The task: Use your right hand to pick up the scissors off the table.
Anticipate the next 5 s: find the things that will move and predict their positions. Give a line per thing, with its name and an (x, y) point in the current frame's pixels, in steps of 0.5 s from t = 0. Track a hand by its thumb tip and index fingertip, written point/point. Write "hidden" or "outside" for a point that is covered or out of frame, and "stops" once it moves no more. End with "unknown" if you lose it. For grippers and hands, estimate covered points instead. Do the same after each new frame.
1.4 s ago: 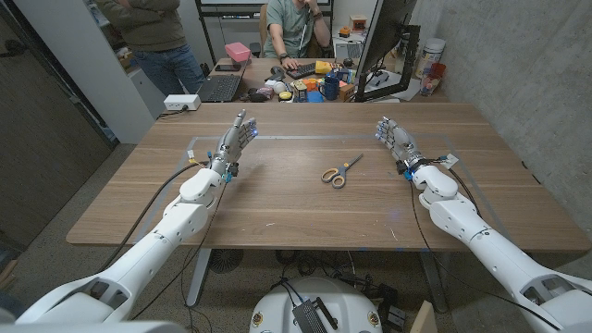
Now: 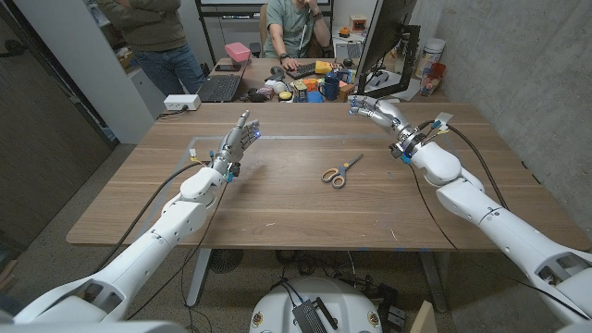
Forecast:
right robot hand: (359, 111)/(349, 98) (344, 122)/(331, 105) (334, 132)/(319, 114) (341, 143)/(325, 126) (348, 153)/(331, 139) (348, 160)/(332, 148) (346, 164)/(329, 153) (346, 167)/(327, 158) (347, 167)/(328, 160) stops

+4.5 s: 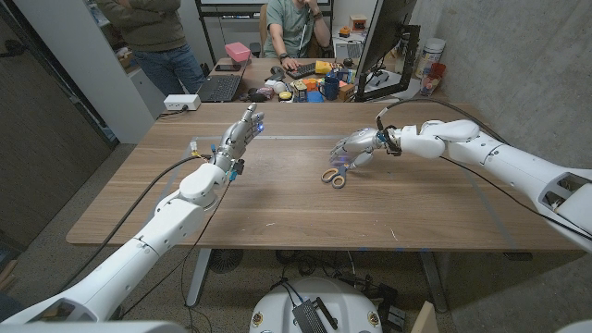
grey and yellow scissors: (339, 174) (339, 174) (339, 174) (340, 174) (340, 174) (340, 174) (343, 174) (346, 175) (349, 173) (348, 163) (349, 147)
right robot hand: (349, 167)/(330, 162) (349, 169)/(332, 163) (349, 170)/(333, 164) (349, 171)/(334, 165) (348, 171)/(335, 165) (347, 172)/(336, 166) (350, 172)/(340, 166) (354, 171)/(345, 166) (358, 169)/(349, 163) (360, 157)/(350, 153) (361, 141)/(351, 136)

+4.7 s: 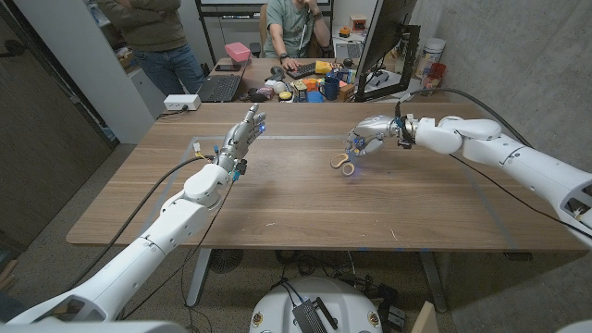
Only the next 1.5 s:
grey and yellow scissors: (348, 159) (349, 139) (350, 119) (352, 103)
right robot hand: (361, 153)/(351, 149) (362, 133)/(352, 128) (363, 114)/(353, 107) (364, 98)/(353, 90)

